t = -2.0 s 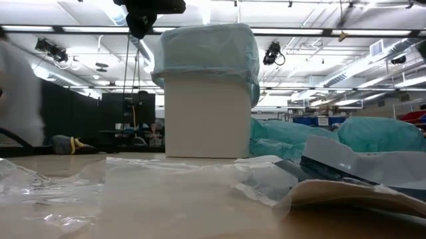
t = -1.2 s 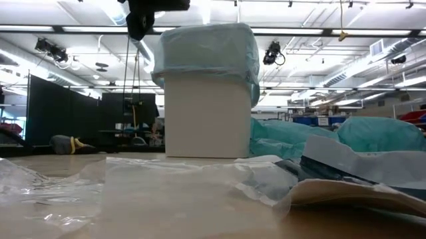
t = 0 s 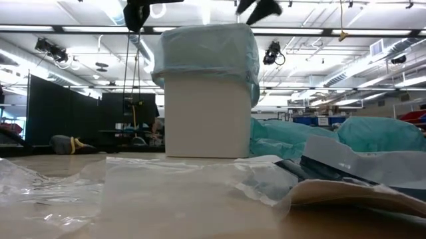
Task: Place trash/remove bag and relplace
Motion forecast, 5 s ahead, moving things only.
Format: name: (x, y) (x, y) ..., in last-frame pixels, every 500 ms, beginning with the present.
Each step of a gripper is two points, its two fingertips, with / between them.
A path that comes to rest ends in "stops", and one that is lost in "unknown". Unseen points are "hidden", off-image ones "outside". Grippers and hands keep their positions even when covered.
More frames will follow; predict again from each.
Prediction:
robot's left gripper: outside (183, 1)/outside (179, 10)/(180, 7) (179, 10)/(180, 7) (178, 12)/(179, 9) (178, 12)/(179, 9) (179, 15)/(179, 12) (180, 14)/(181, 11) (181, 11)/(182, 8) (182, 10)/(182, 7) (180, 14)/(181, 11)
robot's right gripper: (234, 5)/(243, 17) outside/(299, 16) (288, 64)/(296, 89) (314, 128)/(322, 137) (299, 153)/(308, 160) (340, 166)/(340, 165) (284, 5)/(284, 5) outside (222, 17)/(223, 18) outside/(224, 10) outside

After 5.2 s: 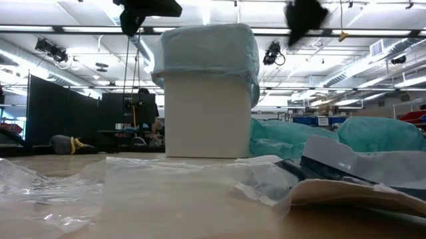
small clear plastic piece: (258, 160) (258, 160) (257, 160) (256, 160) (256, 160) (256, 160) (256, 160) (250, 159) stops
robot's left gripper: (180, 14)/(181, 11) (178, 18)/(178, 15) (177, 19)/(178, 16) (177, 19)/(178, 16) (177, 17)/(178, 14) (177, 14)/(177, 10) (177, 14)/(177, 11) (181, 27)/(181, 23) (201, 20)/(200, 14) (220, 19)/(220, 16) (218, 18)/(217, 14)
robot's right gripper: (288, 3)/(284, 32) (330, 95)/(329, 114) (347, 175)/(352, 175) (358, 160)/(358, 160) (353, 110)/(358, 116) (369, 151)/(400, 164) (372, 165)/(384, 170) (336, 145)/(336, 145) (328, 93)/(328, 94) (329, 13)/(329, 16) (343, 99)/(355, 131)

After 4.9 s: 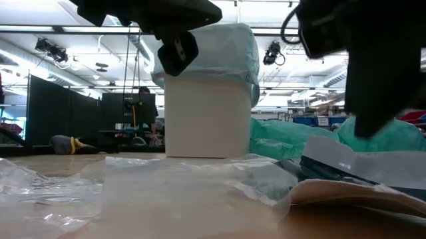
gray and black plastic mailer: (359, 170) (359, 169) (359, 169) (356, 110) (353, 50) hidden hidden hidden hidden hidden hidden
brown cardboard piece: (359, 198) (365, 180) (370, 163) (354, 107) (336, 54) hidden hidden hidden hidden hidden hidden
robot's left gripper: (218, 18)/(217, 14) (219, 20)/(218, 16) (219, 22)/(218, 18) (219, 21)/(218, 17) outside outside outside outside outside outside outside
robot's right gripper: (345, 89)/(354, 115) (335, 116)/(347, 142) (333, 165)/(338, 171) (345, 139)/(345, 139) (305, 29)/(305, 29) outside (226, 13)/(227, 13) outside/(237, 8) (337, 19)/(346, 34) (324, 89)/(341, 108) (350, 113)/(373, 135)

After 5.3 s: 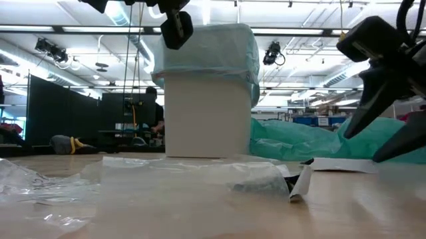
white packaging strip: (341, 165) (341, 165) (330, 163) (295, 149) (243, 20) (220, 3) hidden hidden hidden hidden hidden
small clear plastic piece: (245, 159) (245, 159) (244, 159) (241, 159) (233, 159) stops
robot's right gripper: (346, 123)/(369, 144) (351, 133)/(376, 153) (330, 141)/(351, 157) (302, 131)/(302, 131) outside outside (229, 2)/(234, 10) outside/(252, 12) (231, 66)/(238, 78) (233, 133)/(243, 137) (248, 156)/(250, 156)

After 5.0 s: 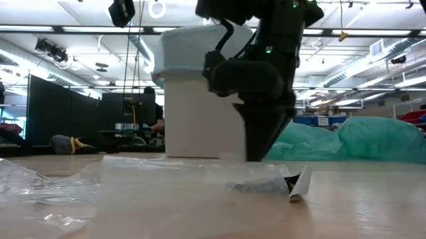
torn white and black wrapper: (275, 182) (275, 182) (275, 182) (275, 182) (275, 182) (275, 182) (275, 182) (275, 179) (276, 171) (249, 150) (208, 3)
small clear plastic piece: (236, 158) (226, 37) hidden hidden hidden hidden hidden hidden hidden hidden hidden
robot's left gripper: outside outside outside outside outside (158, 2)/outside (160, 12)/(160, 10) stops
robot's right gripper: (248, 156)/(250, 156) (237, 29)/(237, 29) outside (228, 15)/(228, 16) outside (265, 1)/(264, 26) (262, 76)/(268, 97) (268, 132)/(274, 144) (277, 161)/(280, 164) (260, 108)/(260, 108) outside

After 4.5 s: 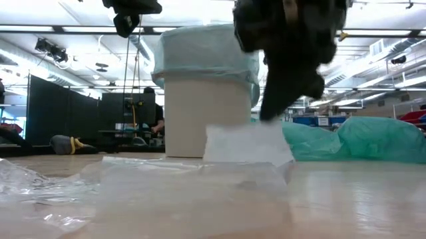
torn white and black wrapper: (249, 150) (208, 3) hidden hidden hidden hidden hidden hidden hidden hidden hidden
crinkled clear plastic bag: (47, 196) (47, 196) (47, 196) (47, 196) (47, 196) (47, 196) (47, 196) (47, 196) (45, 195) (41, 193) (38, 191)
robot's left gripper: (161, 11)/(161, 9) (161, 12)/(161, 10) (160, 12)/(160, 10) (160, 12)/(160, 11) outside (95, 28)/(90, 24) (12, 50)/(3, 43) (45, 152)/(45, 149) (33, 116)/(31, 97) (44, 139)/(45, 113) (13, 197)/(15, 174)
robot's right gripper: (260, 108)/(260, 108) outside outside (232, 9)/(233, 10) outside outside outside outside/(402, 12) (417, 22)/(413, 37) (417, 44)/(415, 57) (412, 42)/(410, 55)

